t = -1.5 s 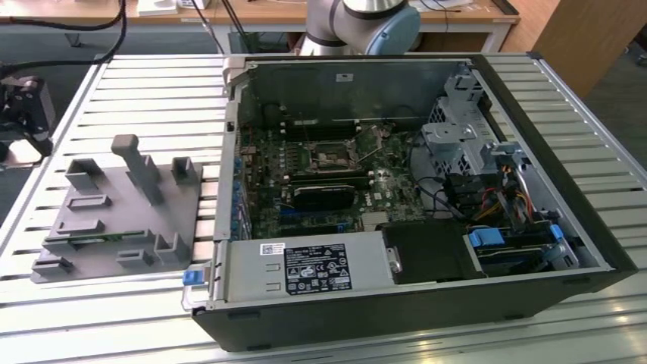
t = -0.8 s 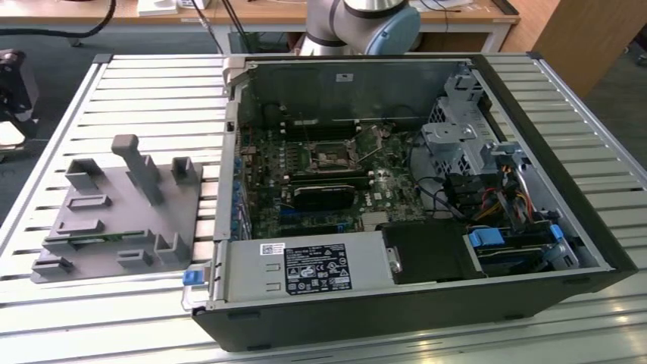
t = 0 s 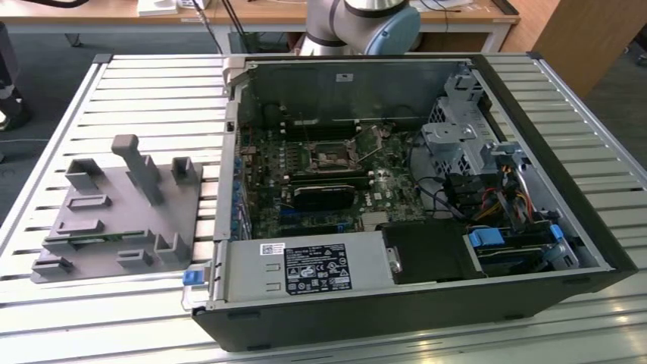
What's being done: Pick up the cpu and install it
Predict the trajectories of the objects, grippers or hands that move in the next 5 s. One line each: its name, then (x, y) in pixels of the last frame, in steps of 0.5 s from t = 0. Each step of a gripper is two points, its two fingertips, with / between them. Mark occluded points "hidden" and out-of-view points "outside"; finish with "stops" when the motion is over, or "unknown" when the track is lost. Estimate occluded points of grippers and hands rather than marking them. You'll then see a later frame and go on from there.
square silver CPU: (0, 118) (1, 117) (3, 116) (7, 115) (15, 115) (32, 116) (52, 116) (74, 115) (92, 112) (110, 109) (121, 108)
gripper: (18, 129)/outside (23, 129)/outside (33, 129)/outside (43, 129)/outside (50, 130)/(7, 134) (68, 130)/(25, 134) (88, 129)/(46, 133) (108, 127)/(67, 130) (126, 123)/(86, 127) (142, 120)/(102, 124) (153, 119)/(114, 122)

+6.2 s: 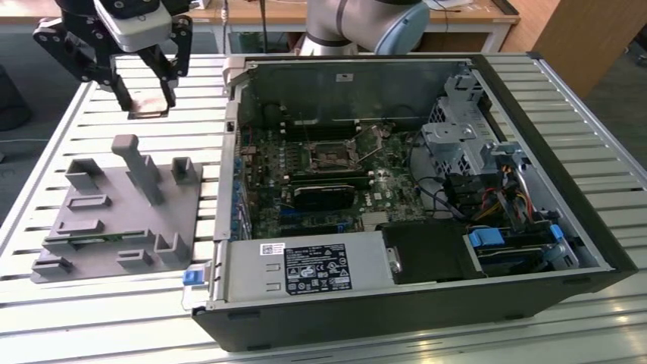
square silver CPU: (148, 104) (156, 103) (164, 103) (173, 102) (179, 102) (184, 101) (190, 101) (196, 100) (205, 100) (214, 99) (223, 99)
gripper: (176, 115)/(138, 119) (185, 115)/(148, 118) (192, 114)/(155, 117) (198, 114)/(161, 117) (202, 113)/(165, 116) (206, 113)/(170, 116) (212, 112)/(176, 115) (219, 112)/(183, 115) (227, 111)/(191, 114) (237, 110)/(202, 113) (245, 110)/(211, 113)

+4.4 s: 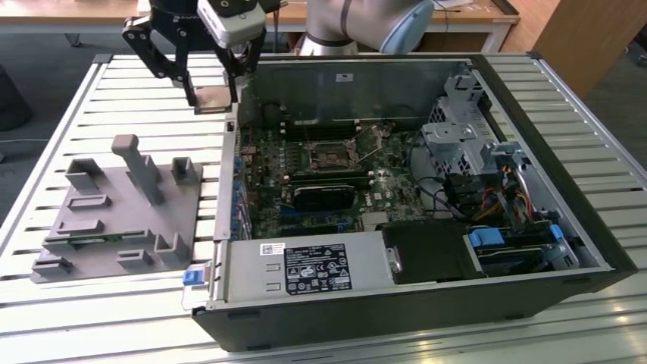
square silver CPU: (212, 99) (221, 99) (229, 99) (237, 98) (243, 98) (249, 98) (255, 98) (260, 97) (269, 96) (280, 94) (285, 93)
gripper: (235, 110)/(200, 113) (244, 110)/(209, 113) (251, 110)/(217, 113) (258, 109)/(224, 112) (263, 109)/(229, 112) (269, 109)/(235, 112) (274, 109)/(241, 112) (280, 108)/(246, 111) (286, 106)/(253, 110) (297, 103)/(265, 106) (302, 102)/(270, 105)

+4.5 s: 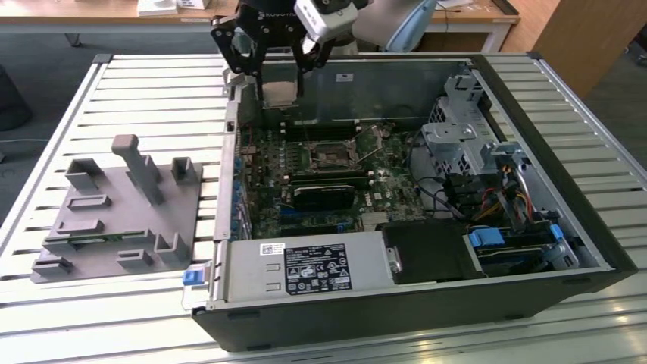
square silver CPU: (280, 94) (285, 93) (289, 93) (292, 93) (295, 93) (297, 93) (300, 92) (304, 90) (311, 87) (322, 86) (333, 85)
gripper: (297, 103)/(265, 106) (302, 102)/(270, 105) (305, 102)/(273, 105) (308, 101)/(276, 105) (310, 101)/(279, 104) (313, 100)/(282, 104) (315, 100)/(284, 104) (318, 98)/(287, 102) (327, 96)/(297, 99) (338, 95)/(308, 98) (347, 93)/(317, 96)

